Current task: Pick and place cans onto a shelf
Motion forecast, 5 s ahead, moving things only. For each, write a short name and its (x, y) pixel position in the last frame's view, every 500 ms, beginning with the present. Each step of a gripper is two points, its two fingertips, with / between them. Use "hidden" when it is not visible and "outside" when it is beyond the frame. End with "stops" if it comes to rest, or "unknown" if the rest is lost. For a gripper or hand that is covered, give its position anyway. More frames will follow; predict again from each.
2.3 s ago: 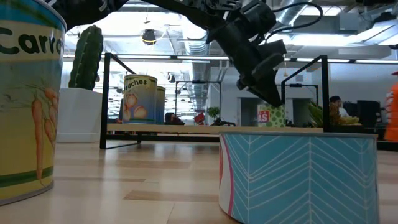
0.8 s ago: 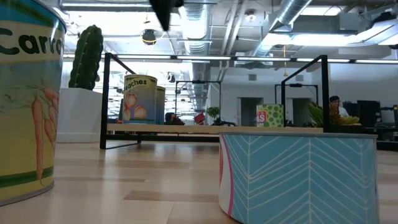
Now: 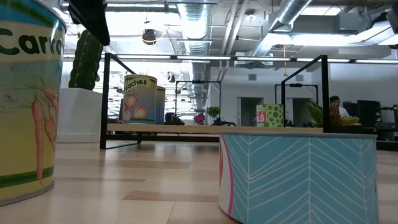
orange bean-patterned can: hidden hidden hidden hidden (264, 17) (233, 63) (239, 98) (247, 111) stops
robot's left gripper: (108, 45)/(108, 44) (110, 46)/(110, 44) (111, 46)/(112, 44) (114, 46)/(114, 44) (113, 46)/(114, 44) (115, 46)/(115, 45) (116, 46)/(116, 45) stops
robot's right gripper: outside outside outside outside outside (227, 58)/(227, 59) (240, 86)/(240, 86) (248, 99)/(248, 99) (243, 94)/(245, 95) (253, 63)/(254, 64) (274, 89)/(275, 89)

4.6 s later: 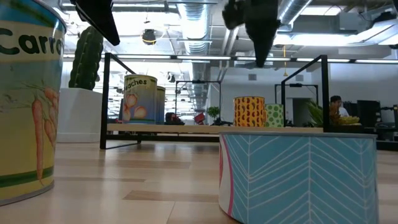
green dotted peas can: (270, 116) (270, 116) (270, 116) (270, 116) (272, 116) (269, 116) (263, 116) (250, 116) (245, 116) (243, 116) (242, 116)
robot's right gripper: (261, 67)/(262, 68) (275, 94)/(275, 94) (269, 98)/(269, 97) (269, 99)/(269, 98) (265, 102)/(268, 100) (268, 113)/(271, 111) (259, 112)/(259, 112) (239, 108)/(239, 108) (233, 107)/(235, 107) stops

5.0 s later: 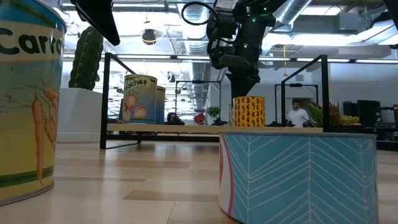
robot's left gripper: (118, 45)/(118, 44) (118, 45)/(118, 44) (118, 45)/(118, 44) (119, 44)/(120, 43) (127, 39)/(127, 38) (129, 37)/(130, 36) (132, 36)/(132, 35) stops
robot's right gripper: (233, 106)/(234, 107) (232, 106)/(235, 107) (242, 78)/(248, 82) (352, 6)/(345, 22) outside outside outside outside outside outside (382, 145)/(389, 154)

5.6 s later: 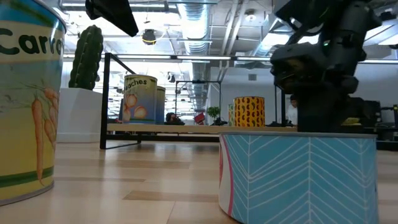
short yellow and green can: hidden hidden hidden hidden hidden hidden hidden (313, 117) (295, 43) (279, 52) (267, 72)
robot's left gripper: (136, 35)/(137, 34) (136, 35)/(136, 34) (141, 42)/(141, 41) (126, 41)/(124, 39) (132, 37)/(131, 36) (134, 37)/(133, 36) (135, 38)/(134, 36) (136, 38)/(135, 36) (136, 38)/(135, 36) (136, 38)/(135, 36) (132, 50)/(131, 49)
robot's right gripper: (302, 141)/(312, 147) (296, 140)/(306, 146) (293, 140)/(304, 146) (294, 139)/(305, 145) (294, 139)/(302, 144) (308, 139)/(312, 142) (313, 140)/(313, 140) (309, 114)/(309, 114) (289, 35)/(289, 35) (273, 45)/(272, 45) (262, 68)/(262, 68)

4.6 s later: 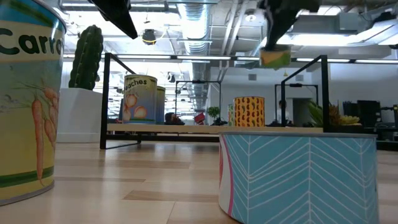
short yellow and green can: (275, 57) (264, 76) (268, 95) (276, 106) (278, 116) (275, 119) stops
robot's left gripper: (136, 38)/(135, 36) (131, 54)/(130, 53) (137, 47)/(136, 47) (137, 47)/(136, 46) (140, 45)/(139, 45) (144, 42)/(143, 42) stops
robot's right gripper: (269, 50)/(269, 50) (261, 70)/(261, 70) (262, 90)/(262, 90) (272, 100)/(272, 100) (271, 110)/(271, 110) (266, 114)/(266, 114) (267, 114)/(266, 114) (266, 114)/(265, 113) (259, 73)/(258, 74) (294, 12)/(288, 20) (268, 12)/(258, 25)

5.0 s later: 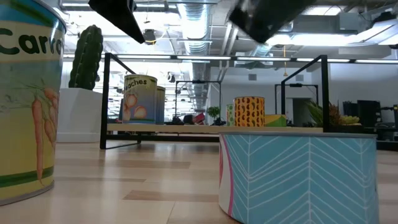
short blue chevron can: (298, 183) (298, 183) (298, 183) (295, 183) (289, 184) (284, 185) (255, 175) (280, 115) (302, 86) (296, 98) (290, 110)
robot's left gripper: (144, 42)/(143, 42) (143, 42)/(142, 42) (144, 40)/(142, 40) outside outside outside outside outside outside outside (118, 0)/outside
robot's right gripper: (268, 12)/(258, 25) outside outside outside/(353, 27) outside/(309, 72) outside/(307, 202) (312, 214)/(281, 198) (306, 117)/(305, 117) (307, 48)/(307, 48) (295, 83)/(295, 83) (293, 109)/(293, 108)

